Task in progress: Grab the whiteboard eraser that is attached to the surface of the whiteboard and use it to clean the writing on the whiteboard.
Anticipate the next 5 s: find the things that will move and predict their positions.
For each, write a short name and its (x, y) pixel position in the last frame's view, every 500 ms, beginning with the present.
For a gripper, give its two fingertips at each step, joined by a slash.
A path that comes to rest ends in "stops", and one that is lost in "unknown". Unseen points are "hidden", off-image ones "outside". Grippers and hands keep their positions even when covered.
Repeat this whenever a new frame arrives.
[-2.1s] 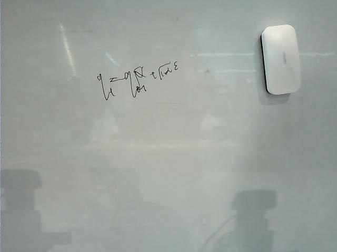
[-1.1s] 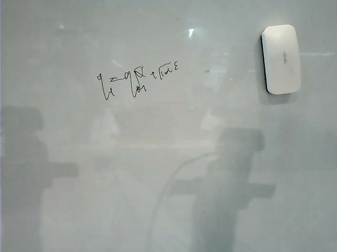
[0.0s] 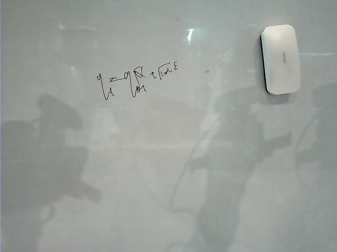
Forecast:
white whiteboard eraser: (281, 60) (281, 60) (281, 60) (281, 60) (281, 60) (281, 60) (279, 60) (255, 62) (216, 48) (160, 48) (117, 76)
robot's right gripper: outside (288, 49)/(329, 44) (267, 74)/(309, 69) (264, 85)/(304, 77) (252, 79)/(291, 71) (255, 78)/(289, 70) (256, 77)/(286, 71) (241, 84)/(266, 74) (191, 66)/(208, 44) (139, 67)/(148, 44) (108, 106)/(114, 80)

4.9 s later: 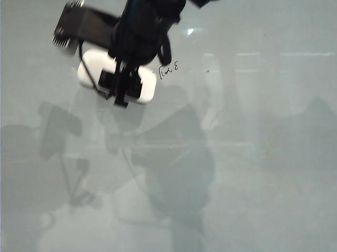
white whiteboard eraser: (117, 76) (116, 75) (110, 71) (99, 78) (101, 79) (103, 83) (120, 97) (150, 100) (161, 55) (152, 66) (152, 119)
robot's right gripper: (111, 101)/(117, 76) (113, 112)/(113, 85) (111, 90)/(108, 65) (99, 103)/(95, 78) (116, 103)/(113, 80) (121, 107)/(121, 84) (132, 126)/(133, 102) (159, 120)/(157, 96) (156, 81)/(156, 57) (156, 94)/(156, 71) (155, 140)/(153, 117)

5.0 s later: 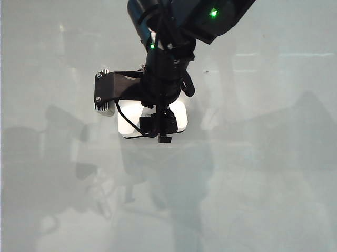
white whiteboard eraser: (152, 119) hidden hidden (309, 33) (301, 44) (299, 46) stops
robot's right gripper: (155, 141)/(153, 118) (185, 50)/(193, 26) outside (301, 41)/(329, 36) (285, 62)/(312, 57) (282, 65)/(308, 61) (290, 67)/(328, 62) outside outside outside outside

